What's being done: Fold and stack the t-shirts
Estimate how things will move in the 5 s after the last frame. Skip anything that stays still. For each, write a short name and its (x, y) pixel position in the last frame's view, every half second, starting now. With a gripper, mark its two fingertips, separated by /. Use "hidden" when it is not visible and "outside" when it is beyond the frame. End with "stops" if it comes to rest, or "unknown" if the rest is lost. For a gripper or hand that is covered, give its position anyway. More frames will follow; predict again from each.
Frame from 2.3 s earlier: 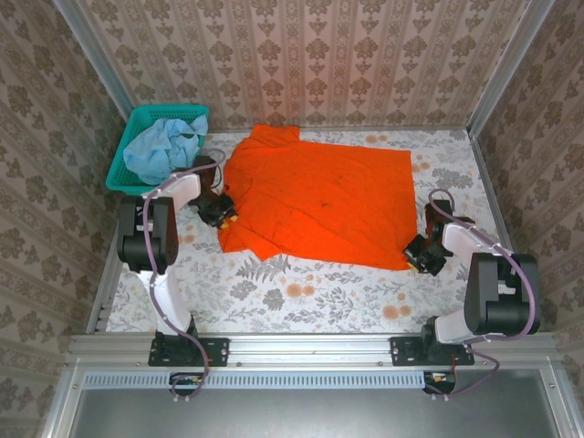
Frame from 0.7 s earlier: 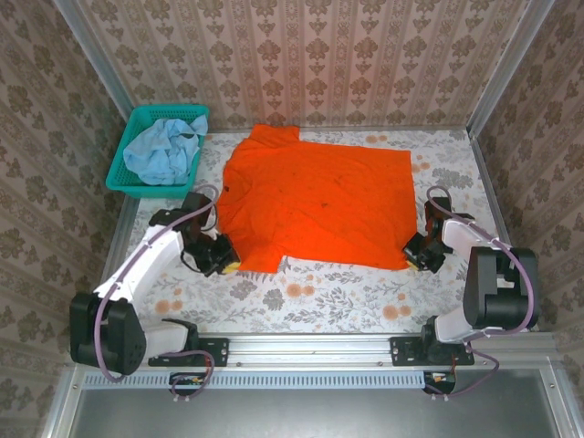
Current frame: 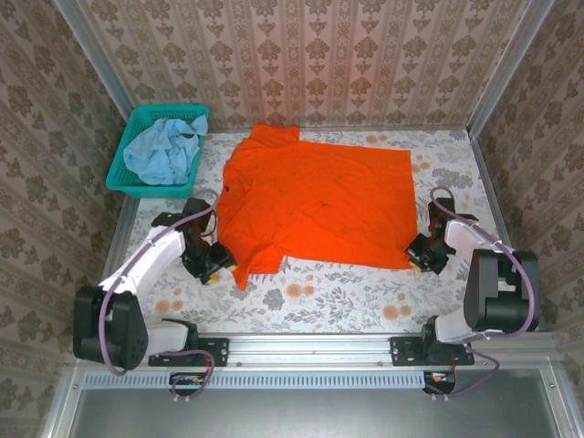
robot's left gripper: (218, 278)/(232, 270) (229, 241)/(239, 236) (225, 233)/(235, 230) (225, 234)/(235, 230) (225, 234)/(235, 230) (225, 235)/(235, 232) (216, 243)/(232, 236) (214, 209)/(236, 200) (241, 200)/(253, 196) (241, 196)/(254, 191) (232, 191)/(252, 181)
robot's right gripper: (414, 265)/(414, 266) (405, 244)/(415, 253) (301, 266)/(311, 267) (269, 270)/(280, 270) (271, 270)/(279, 269) (276, 272)/(276, 272) (274, 285)/(282, 284) (315, 245)/(327, 247) (389, 199)/(394, 202) (393, 180)/(398, 183) (392, 159)/(406, 167)

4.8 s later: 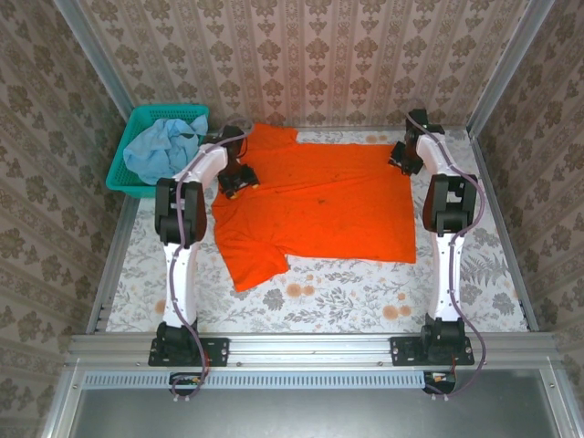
robot's left gripper: (237, 196)/(252, 188) (229, 180)/(253, 168) (223, 250)/(240, 244) (232, 291)/(247, 287) (234, 290)/(246, 287) (231, 291)/(242, 288) (235, 290)/(240, 289) (238, 289)/(238, 289) (237, 289)/(237, 289) (237, 291)/(237, 291) (236, 297)/(236, 297)
robot's right gripper: (395, 166)/(403, 171) (400, 155)/(418, 164) (413, 246)/(427, 256) (405, 252)/(417, 262) (404, 252)/(415, 262) (404, 251)/(415, 260) (406, 253)/(415, 261) (407, 259)/(416, 267) (411, 263)/(415, 267) (414, 264)/(414, 264) (417, 263)/(417, 263)

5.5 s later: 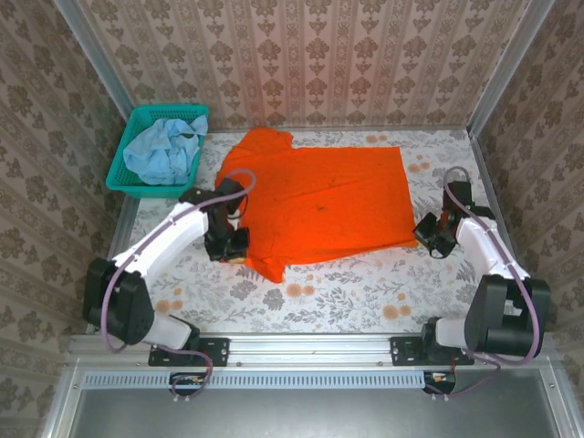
orange t-shirt: (311, 201) (312, 191) (312, 188) (312, 188) (312, 188) (307, 189) (296, 192) (296, 192) (299, 200) (306, 223) (306, 225)
robot's left gripper: (240, 259)/(240, 259) (246, 199)/(246, 199) (240, 183)/(240, 183) (226, 187)/(239, 183) (242, 218)/(252, 214) (213, 232)/(224, 228) (203, 220)/(224, 211) (226, 220)/(236, 216) (233, 244)/(244, 241) (224, 270)/(241, 265) (197, 276)/(218, 267)
robot's right gripper: (419, 241)/(420, 242) (419, 221)/(419, 222) (416, 218)/(417, 218) (409, 208)/(421, 217) (391, 223)/(398, 229) (394, 232)/(403, 241) (395, 227)/(402, 234) (367, 240)/(371, 243) (386, 245)/(390, 250) (397, 265)/(402, 270) (397, 263)/(403, 271)

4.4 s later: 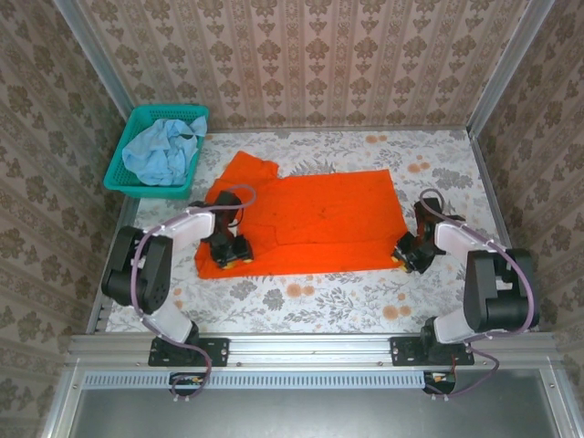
robot's left gripper: (233, 265)/(246, 261) (204, 274)/(225, 266) (187, 253)/(213, 241) (203, 177)/(229, 166) (235, 158)/(251, 155) (229, 155)/(244, 151) (230, 159)/(245, 156) (231, 158)/(243, 156) (232, 158)/(240, 156) (233, 158)/(238, 157) (239, 158)/(241, 158)
robot's right gripper: (396, 261)/(400, 266) (397, 265)/(402, 270) (397, 250)/(409, 263) (382, 232)/(399, 243) (396, 182)/(409, 193) (390, 154)/(399, 161) (388, 157)/(396, 164) (386, 158)/(394, 165) stops

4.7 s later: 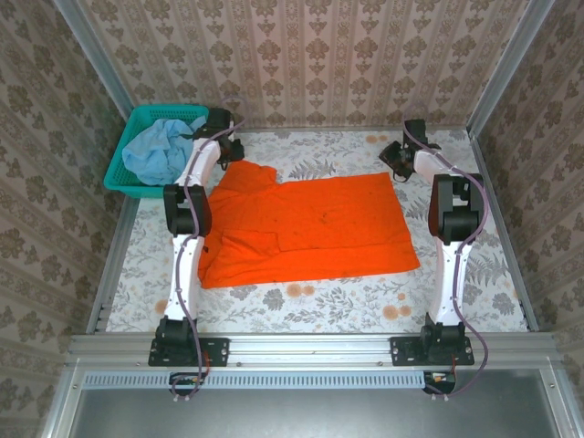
robot's left gripper: (235, 158)/(238, 157) (240, 158)/(240, 158) (246, 157)/(246, 157) (248, 152)/(248, 152) (248, 148)/(248, 148) (249, 149)/(249, 149) (250, 150)/(250, 150) (249, 150)/(249, 150) (245, 145)/(245, 145) (240, 161)/(240, 161) (233, 188)/(233, 188)
robot's right gripper: (384, 158)/(393, 165) (385, 156)/(393, 165) (386, 159)/(393, 165) (387, 163)/(393, 168) (387, 166)/(392, 170) (386, 168)/(390, 172) (385, 170)/(389, 174) (387, 173)/(387, 174) (386, 173)/(386, 174) (392, 183)/(393, 183) (395, 190)/(395, 190)

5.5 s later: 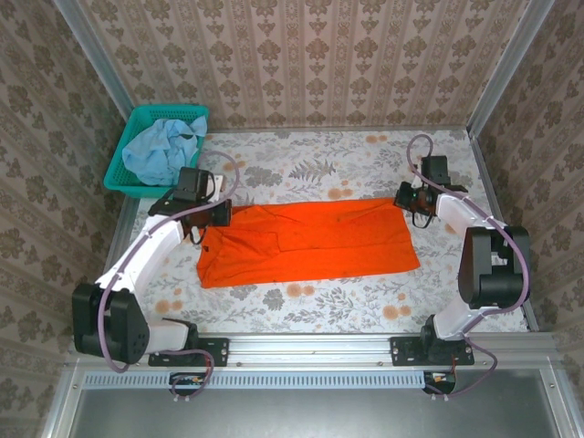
orange t-shirt: (307, 242) (307, 243) (307, 244) (307, 244) (307, 244) (319, 235) (325, 232) (330, 230) stops
robot's left gripper: (227, 213)/(227, 213) (226, 227)/(226, 227) (195, 234)/(210, 230) (205, 216)/(220, 212) (208, 216)/(213, 215) (215, 206)/(215, 206) (222, 176)/(230, 174) (244, 175)/(251, 174) (258, 187)/(264, 186) stops
robot's right gripper: (399, 199)/(399, 200) (402, 199)/(402, 200) (413, 208)/(419, 212) (384, 200)/(391, 205) (376, 205)/(383, 209) (399, 207)/(403, 211) (411, 205)/(418, 213) (378, 183)/(387, 192) (299, 183)/(309, 187) (286, 191)/(295, 194) (284, 198)/(287, 199)

